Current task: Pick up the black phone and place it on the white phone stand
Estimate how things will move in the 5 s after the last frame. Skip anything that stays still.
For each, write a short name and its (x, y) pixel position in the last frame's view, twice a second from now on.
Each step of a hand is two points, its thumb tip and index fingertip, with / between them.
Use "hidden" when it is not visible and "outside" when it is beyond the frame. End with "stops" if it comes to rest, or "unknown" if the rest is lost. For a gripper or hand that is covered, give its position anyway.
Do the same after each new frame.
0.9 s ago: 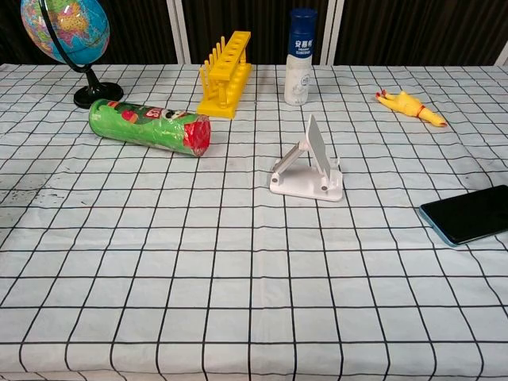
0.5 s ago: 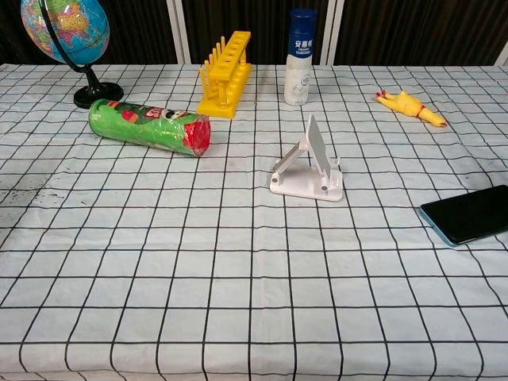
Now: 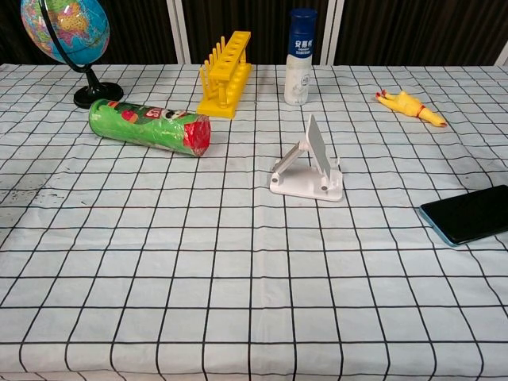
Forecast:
black phone: (479, 214) (479, 214) (479, 214) (479, 214) (479, 214) (479, 214) (479, 214) (480, 214) (482, 207) (477, 182) (466, 138)
right robot hand: outside outside (506, 219)/(454, 166) (504, 236)/(451, 184) (496, 240)/(447, 191) (493, 238)/(446, 192) (492, 239)/(446, 196) (485, 238)/(448, 197) (474, 227)/(451, 189) (466, 198)/(452, 158) (463, 149)/(455, 108)

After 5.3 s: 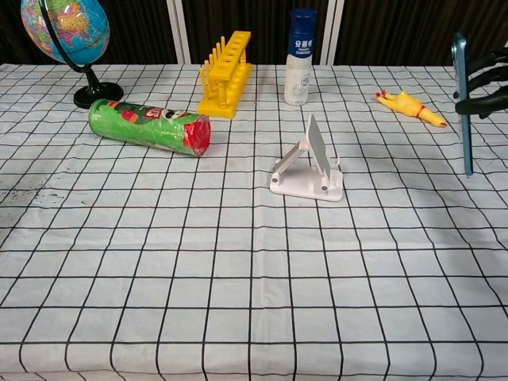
black phone: (464, 102) (417, 92) (365, 98) (333, 103) (328, 111) (327, 116) (326, 122) (322, 130) (321, 133) stops
right robot hand: (458, 108)/(460, 73) (411, 98)/(418, 66) (357, 104)/(367, 69) (324, 108)/(337, 73) (318, 116)/(332, 79) (317, 122)/(330, 84) (316, 128)/(329, 89) (312, 142)/(321, 100) (311, 148)/(319, 99) (310, 151)/(327, 91) (318, 157)/(344, 84)

